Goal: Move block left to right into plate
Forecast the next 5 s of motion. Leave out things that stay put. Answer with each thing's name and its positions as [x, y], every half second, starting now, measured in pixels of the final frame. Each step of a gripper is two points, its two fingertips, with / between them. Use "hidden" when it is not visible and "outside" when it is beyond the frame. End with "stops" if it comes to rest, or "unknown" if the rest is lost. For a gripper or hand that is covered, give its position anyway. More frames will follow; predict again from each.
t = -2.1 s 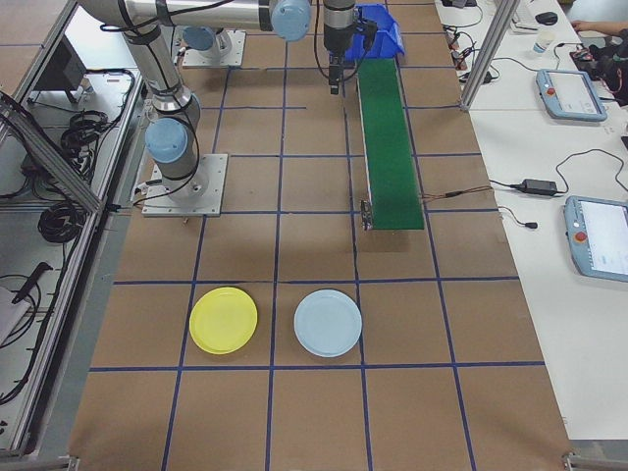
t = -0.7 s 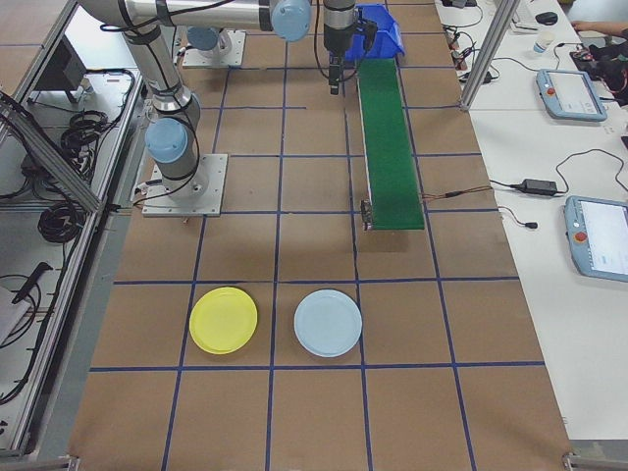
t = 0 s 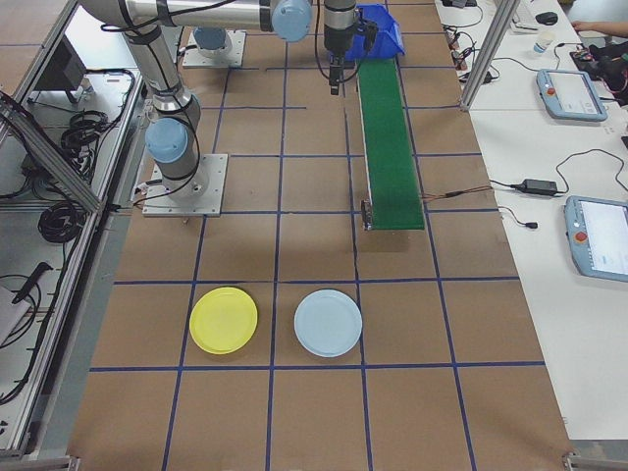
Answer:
purple block: hidden hidden hidden hidden hidden hidden hidden [378, 42] [379, 53] [379, 64] [380, 71]
robot's left gripper: outside [352, 10]/[350, 22] [346, 23]/[344, 35] [343, 39]/[342, 42] [355, 21]/[355, 23] outside [376, 13]/[376, 15] [379, 44]/[378, 50] [378, 48]/[377, 60] [386, 14]/[387, 26] outside/[382, 5]

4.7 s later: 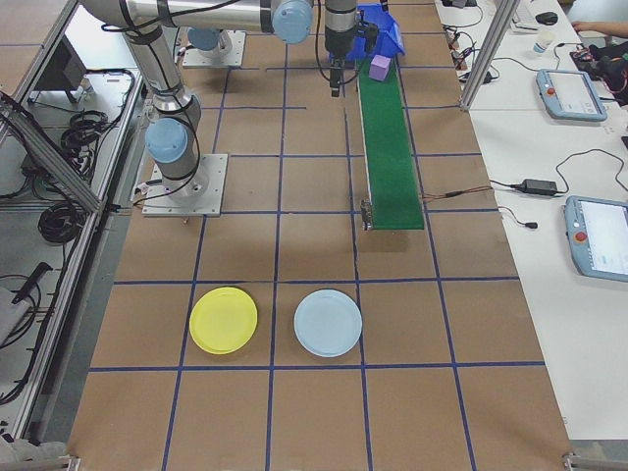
purple block: [380, 68] [381, 73] [382, 79] hidden hidden hidden hidden hidden hidden hidden [389, 129]
robot's left gripper: outside/[387, 11] outside/[381, 6] [376, 2]/[385, 11] [371, 10]/[386, 16] [373, 20]/[388, 25] [370, 29]/[385, 34] [367, 34]/[381, 40] [372, 41]/[374, 43] [375, 35]/[377, 36] [384, 6]/[385, 7] [383, 12]/[384, 12]
robot's right gripper: [340, 77]/[336, 96] [342, 77]/[337, 96] [343, 85]/[338, 103] [351, 113]/[345, 132] [368, 134]/[360, 153] [377, 148]/[368, 170] [379, 147]/[371, 170] [380, 146]/[372, 170] [386, 147]/[380, 172] [394, 149]/[393, 174] [396, 151]/[394, 176]

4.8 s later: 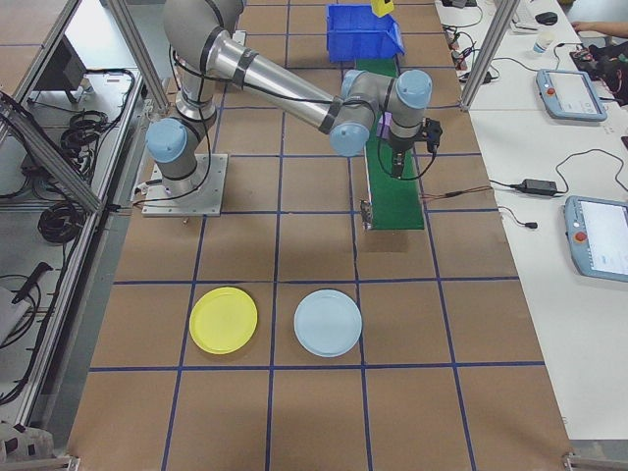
purple block: [389, 127] [389, 134] [390, 141] [391, 148] [393, 155] [394, 161] [395, 165] [380, 209] [364, 255] [350, 283] [337, 304]
yellow block: [382, 6] [381, 26] [380, 47] [380, 60] [382, 66] [383, 71] [385, 76] [385, 82] [385, 88] [385, 94] [386, 100]
robot's left gripper: [385, 2]/[387, 3] [381, 32]/[382, 33] [380, 48]/[388, 55] [379, 44]/[388, 51] [370, 10]/[378, 19] outside outside outside stops
robot's right gripper: [397, 151]/[395, 175] [395, 152]/[393, 177] [395, 146]/[392, 170] [396, 136]/[393, 160] [397, 137]/[393, 159] [394, 157]/[393, 165] [396, 163]/[395, 168] [394, 185]/[394, 192] [371, 248]/[371, 256] [332, 299]/[333, 313] [329, 299]/[332, 332]

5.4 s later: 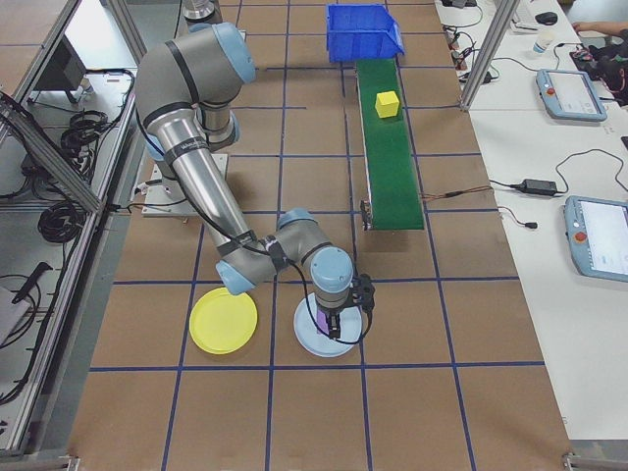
yellow block: [387, 104] [388, 111] [389, 117] [390, 124] [391, 132] [392, 138] [392, 145] [393, 151] [395, 158] [389, 178] [343, 231]
robot's right gripper: [331, 297]/[335, 330] [360, 244]/[367, 274] [385, 178]/[391, 204] [391, 138]/[396, 163] [394, 128]/[397, 153] [394, 124]/[397, 148] [396, 132]/[400, 155] [395, 134]/[399, 157] [394, 156]/[395, 164] [398, 173]/[398, 178] [387, 220]/[387, 226]

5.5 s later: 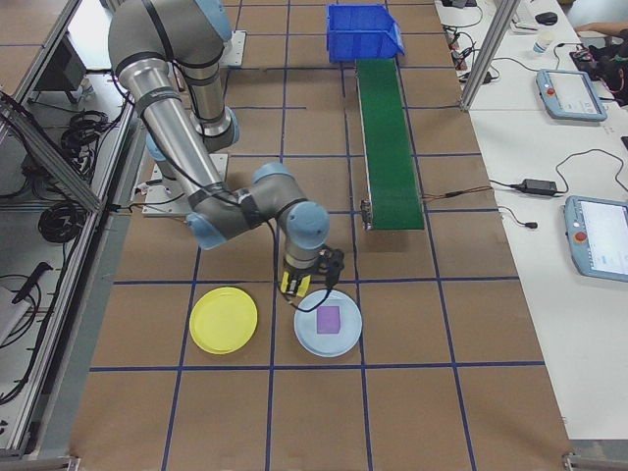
yellow block: [295, 285] [255, 306] [217, 326] stops
robot's right gripper: [300, 277]/[298, 284] [235, 302]/[227, 319] [229, 302]/[214, 334] [237, 302]/[223, 336] [273, 267]/[265, 303] [313, 181]/[310, 212] [325, 97]/[324, 122] [322, 44]/[322, 67] [339, 31]/[338, 53] [337, 42]/[335, 63] [328, 52]/[326, 72]

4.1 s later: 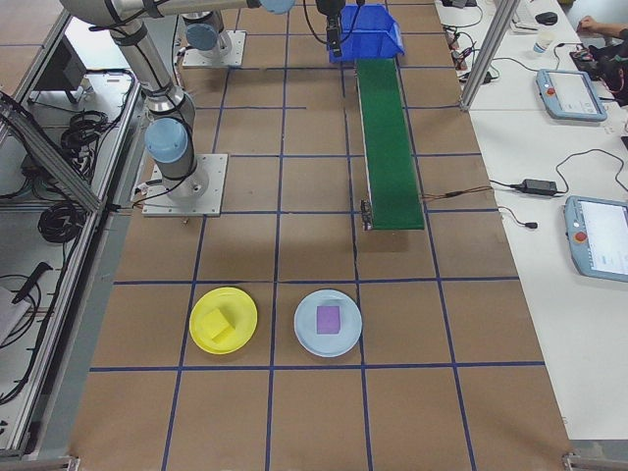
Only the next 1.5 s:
robot's right gripper: [340, 34]/[339, 56] [332, 46]/[331, 67] [329, 54]/[326, 74] [332, 57]/[328, 77]

